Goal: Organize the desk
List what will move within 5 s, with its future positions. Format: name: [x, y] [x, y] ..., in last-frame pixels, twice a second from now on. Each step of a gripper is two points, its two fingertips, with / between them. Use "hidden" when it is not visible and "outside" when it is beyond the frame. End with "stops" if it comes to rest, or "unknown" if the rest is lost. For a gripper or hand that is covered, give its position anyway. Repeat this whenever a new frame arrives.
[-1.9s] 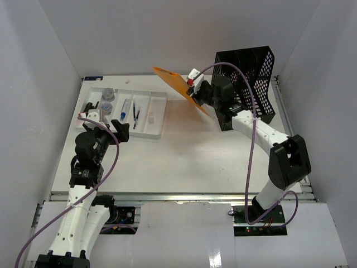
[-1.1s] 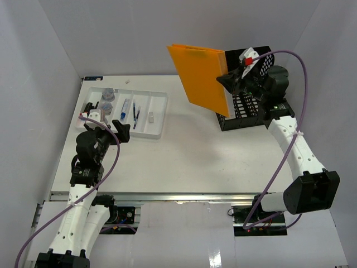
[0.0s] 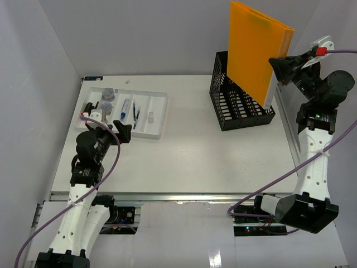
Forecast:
orange folder: [256, 54] [248, 60] [240, 66] [234, 74] [232, 73] stops
robot's right gripper: [271, 58]/[274, 56] [261, 65]/[264, 64] [251, 66]/[254, 64] [243, 77]/[245, 76] [238, 77]/[240, 76] stops

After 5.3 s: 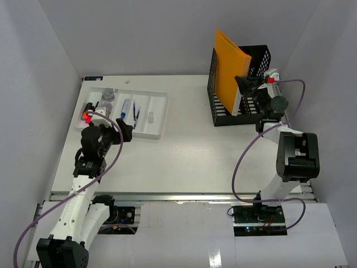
orange folder: [229, 71] [228, 68] [228, 71] [227, 76] [226, 77] [226, 77] [227, 70] [229, 49] [228, 64] [227, 69] [222, 82]
robot's left gripper: [114, 127]/[131, 126] [116, 127]/[134, 126] [121, 127]/[138, 128] [122, 127]/[138, 128] stops
robot's right gripper: [236, 76]/[238, 75] [237, 72]/[239, 71] [235, 77]/[239, 75] [230, 68]/[237, 64] [224, 68]/[235, 63] [229, 70]/[230, 69] [231, 63]/[233, 62] [233, 48]/[235, 47] [230, 66]/[232, 66] [229, 73]/[230, 73] [227, 85]/[230, 84]

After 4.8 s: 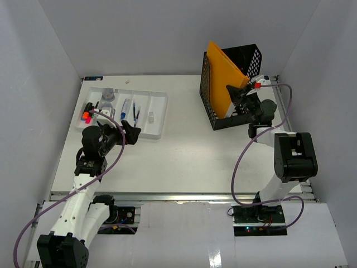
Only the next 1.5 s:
orange folder: [224, 80] [219, 84] [217, 86] [216, 86]
robot's left gripper: [124, 126]/[140, 128] [124, 127]/[140, 128] [126, 127]/[142, 129] [132, 128]/[146, 133]
robot's right gripper: [227, 85]/[228, 84] [222, 86]/[238, 76] [231, 96]/[248, 85] [231, 136]/[247, 130]

